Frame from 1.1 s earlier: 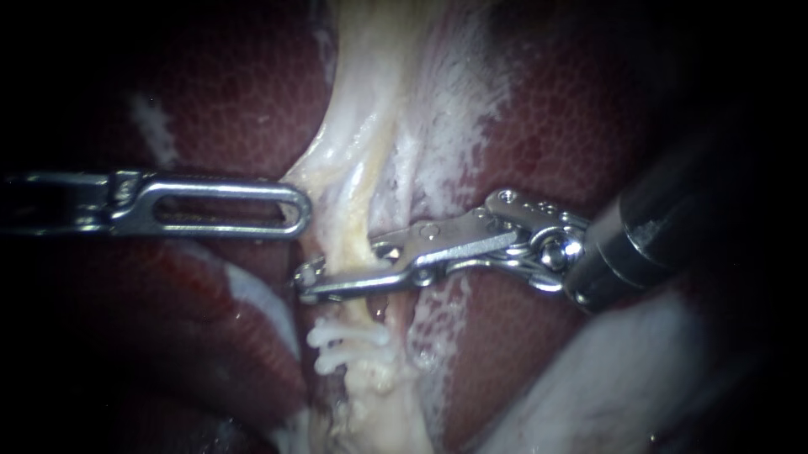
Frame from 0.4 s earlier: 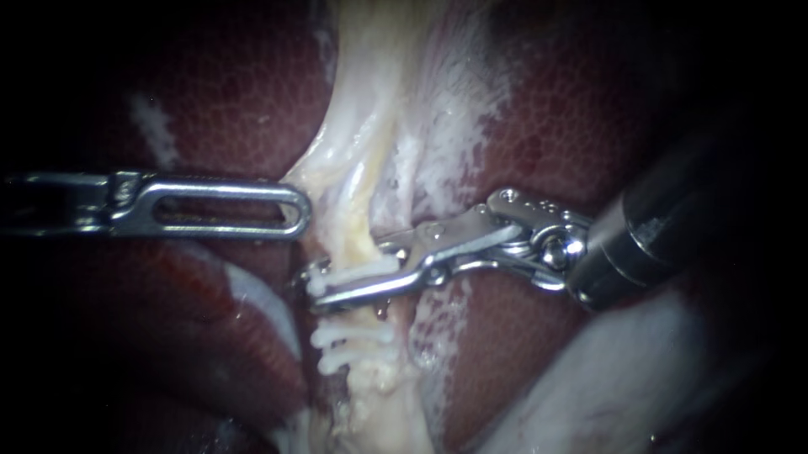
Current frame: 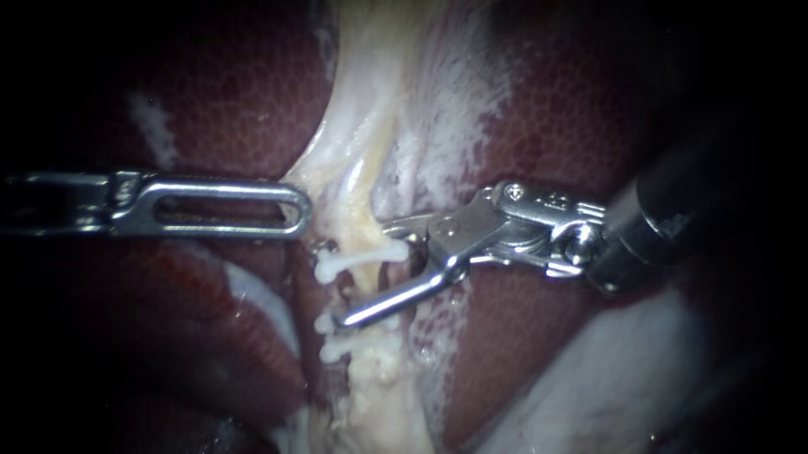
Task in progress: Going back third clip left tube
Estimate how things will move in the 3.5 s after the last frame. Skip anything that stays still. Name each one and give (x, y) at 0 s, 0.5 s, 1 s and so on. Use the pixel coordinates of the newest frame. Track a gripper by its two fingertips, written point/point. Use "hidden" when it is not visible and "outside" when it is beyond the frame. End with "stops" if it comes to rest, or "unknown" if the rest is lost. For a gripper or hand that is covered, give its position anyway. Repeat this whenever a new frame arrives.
white surgical clip: (360, 260) (364, 259) (352, 265) (354, 267) (355, 270) (358, 271) (364, 270) (376, 267)
pale yellowish duct tissue: (357, 227) (360, 227) (351, 230) (353, 231) (355, 231) (358, 232) (363, 232) (375, 231)
left gripper: (309, 213)/(303, 206) (309, 214)/(303, 207) (311, 214)/(304, 207) (311, 215)/(304, 207) (311, 215)/(304, 208) (314, 217)/(307, 209) (320, 219)/(314, 211) (340, 226)/(332, 218)
right gripper: (316, 247)/(340, 324) (321, 243)/(346, 327) (308, 251)/(335, 334) (367, 237)/(391, 323) (426, 224)/(448, 312) (479, 209)/(501, 298) (490, 210)/(511, 299) (495, 211)/(515, 300)

